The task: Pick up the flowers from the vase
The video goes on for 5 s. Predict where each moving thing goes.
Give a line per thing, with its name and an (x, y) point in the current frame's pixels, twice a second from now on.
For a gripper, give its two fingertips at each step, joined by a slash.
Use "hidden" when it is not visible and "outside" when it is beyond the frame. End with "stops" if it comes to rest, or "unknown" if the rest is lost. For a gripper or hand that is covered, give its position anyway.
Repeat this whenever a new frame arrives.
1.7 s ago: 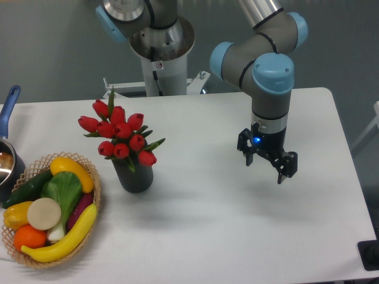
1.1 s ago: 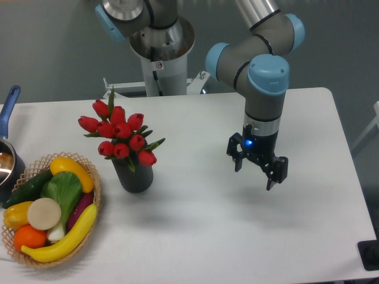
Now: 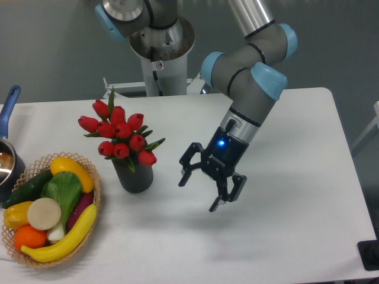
red tulip bouquet: (121, 135) (121, 135) (121, 135) (121, 135) (121, 135) (121, 135) (120, 135) (118, 135) (115, 134) (114, 132) (113, 125)
gripper: (211, 210)/(182, 187) (205, 197)/(176, 173) (204, 177)/(174, 154) (184, 161)/(156, 138) (168, 148)/(141, 126) (151, 147)/(126, 123) (140, 147)/(116, 122) (130, 146)/(115, 130) (123, 141)/(120, 138) (124, 140)/(121, 137) (121, 131)/(119, 128)

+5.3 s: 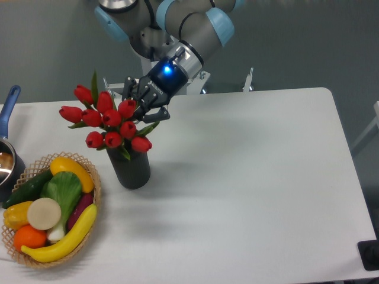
red tulip bouquet: (112, 121) (118, 110) (131, 98) (144, 89) (155, 89) (182, 104) (210, 120) (238, 141) (269, 169) (277, 183) (275, 188)
gripper: (122, 129)/(119, 126) (126, 119)/(123, 116) (136, 109)/(132, 106) (148, 101)/(144, 97) (152, 98)/(148, 95) (180, 115)/(175, 112) (203, 129)/(199, 126) (234, 143)/(229, 141) (270, 166)/(264, 165) (284, 172)/(279, 170) (286, 174)/(280, 172)

